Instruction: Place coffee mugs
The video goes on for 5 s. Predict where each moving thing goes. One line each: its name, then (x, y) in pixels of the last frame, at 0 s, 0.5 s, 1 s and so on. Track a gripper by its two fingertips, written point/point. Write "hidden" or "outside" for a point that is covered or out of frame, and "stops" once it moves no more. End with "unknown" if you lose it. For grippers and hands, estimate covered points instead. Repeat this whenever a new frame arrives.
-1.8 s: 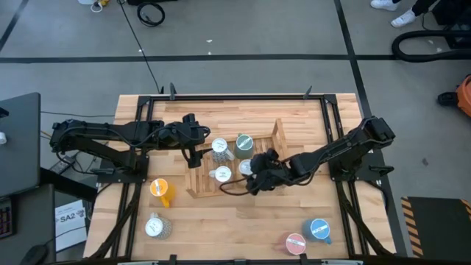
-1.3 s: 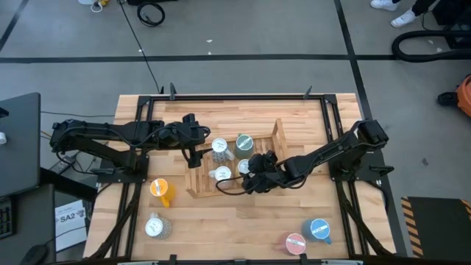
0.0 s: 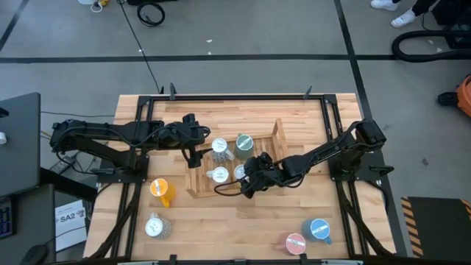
robot's left gripper: (211, 133)/(213, 148) (211, 133)/(213, 148) (211, 133)/(213, 148) (211, 133)/(213, 148) (211, 133)/(213, 148) (211, 133)/(213, 148) (211, 133)/(213, 148) (209, 132)/(211, 147) (190, 140)/(192, 155) (162, 161)/(166, 174) (156, 168)/(163, 179)

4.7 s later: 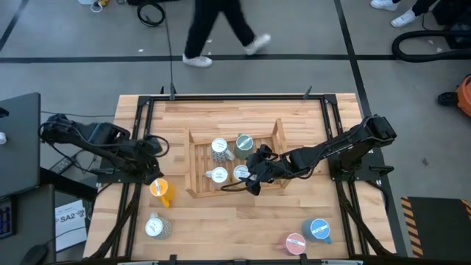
robot's left gripper: (158, 165)/(163, 176) (155, 172)/(162, 183) (152, 179)/(163, 189) (152, 182)/(163, 192) (154, 183)/(165, 193) (154, 183)/(164, 194) (155, 183)/(164, 194) (155, 183)/(165, 193) (152, 180)/(161, 192) (153, 174)/(162, 186) (157, 174)/(165, 187)

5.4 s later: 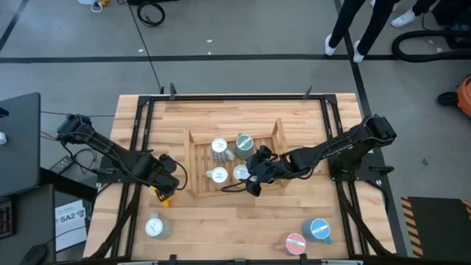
robot's left gripper: (158, 173)/(166, 186) (159, 175)/(166, 188) (159, 176)/(167, 189) (160, 177)/(166, 190) (160, 180)/(166, 193) (160, 180)/(165, 193) (161, 178)/(165, 192) (156, 184)/(161, 197) (144, 196)/(156, 205) (159, 209)/(169, 218) (154, 207)/(168, 211)

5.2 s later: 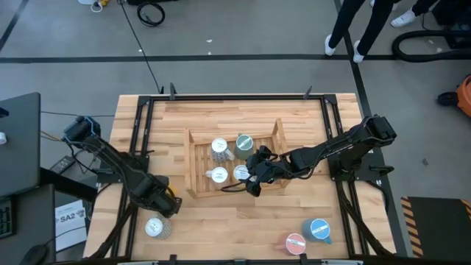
orange-yellow mug: (163, 191) (163, 190) (164, 187) (164, 186) (166, 181) (171, 172) (182, 152) (192, 139) (198, 136) (204, 133) (198, 140)
robot's left gripper: (153, 205)/(167, 209) (153, 198)/(162, 201) (156, 197)/(158, 198) (152, 195)/(154, 195) (150, 188)/(152, 189) (156, 181)/(158, 182) (166, 158)/(168, 159) (182, 135)/(184, 136) (190, 130)/(192, 131) (191, 131)/(193, 132) (185, 137)/(187, 139)

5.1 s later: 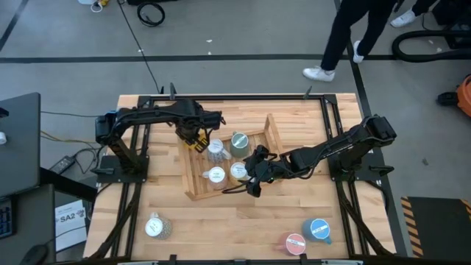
orange-yellow mug: (197, 141) (199, 145) (201, 149) stops
robot's left gripper: (186, 139)/(187, 140) (189, 143)/(191, 144) (191, 148)/(193, 149) (191, 150)/(193, 151) (191, 153)/(194, 153) (193, 157)/(195, 158) (193, 159)/(195, 159) (192, 158)/(197, 160) (192, 157)/(199, 159) (202, 152)/(209, 155) (216, 164)/(223, 167)
robot's right gripper: (238, 181)/(243, 161) (238, 181)/(243, 161) (238, 181)/(243, 161) (241, 179)/(244, 158) (243, 172)/(244, 149) (242, 163)/(243, 141) stops

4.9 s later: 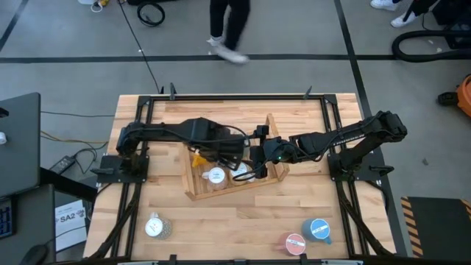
robot's left gripper: (215, 158)/(223, 161) (207, 195)/(215, 199) (184, 229)/(191, 236) (161, 246)/(174, 257) (149, 254)/(165, 264) (152, 252)/(168, 262) (154, 251)/(170, 261) stops
robot's right gripper: (242, 160)/(243, 139) (243, 161)/(244, 139) (242, 161)/(243, 139) (236, 167)/(236, 144) (232, 181)/(228, 158) (217, 190)/(213, 169) (212, 191)/(208, 172) (213, 184)/(210, 166) (216, 182)/(214, 165) (215, 179)/(216, 163) (219, 179)/(222, 163)

